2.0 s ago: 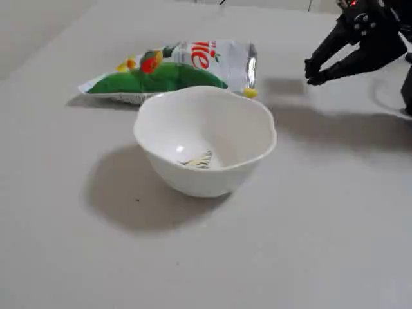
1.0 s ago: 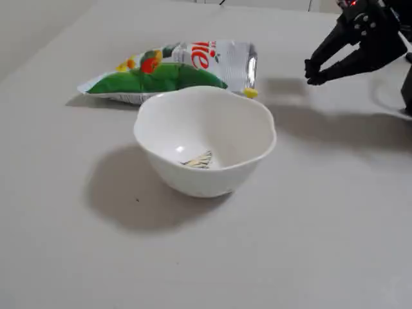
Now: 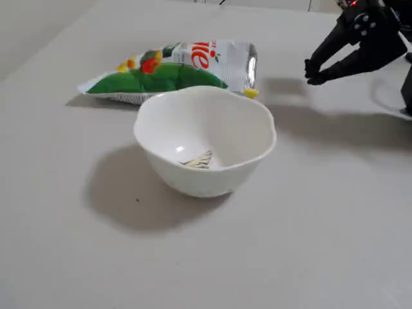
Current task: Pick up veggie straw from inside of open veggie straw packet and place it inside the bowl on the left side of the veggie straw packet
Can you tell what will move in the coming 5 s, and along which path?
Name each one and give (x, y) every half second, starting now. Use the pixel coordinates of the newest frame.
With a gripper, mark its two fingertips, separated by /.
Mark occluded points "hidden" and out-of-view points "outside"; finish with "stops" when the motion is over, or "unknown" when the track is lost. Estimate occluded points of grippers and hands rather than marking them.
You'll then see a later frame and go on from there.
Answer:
yellow veggie straw: (232, 86) (232, 86) (232, 86) (232, 86) (232, 86) (232, 87) (238, 81) (270, 58) (293, 57) (250, 82) (213, 124)
black robot gripper: (309, 82)/(307, 76) (305, 86)/(302, 80) (283, 68)/(292, 53) (268, 73)/(274, 55) (248, 86)/(254, 68) (240, 93)/(245, 79) (244, 86)/(246, 80) (273, 64)/(276, 57) (297, 64)/(299, 57) (256, 91)/(258, 82) (230, 117)/(232, 100)

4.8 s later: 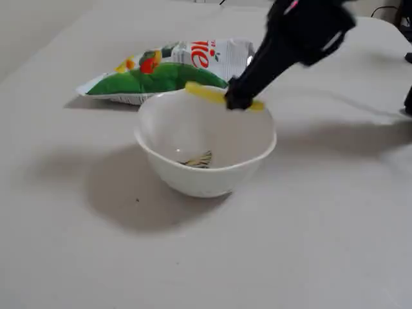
yellow veggie straw: (225, 98) (195, 163) stops
black robot gripper: (232, 106)/(233, 97) (227, 133)/(230, 105) (264, 105)/(265, 85) (301, 76)/(300, 66) (316, 70)/(314, 63) (316, 79)/(315, 72) (317, 87)/(315, 81) (317, 91)/(315, 84) stops

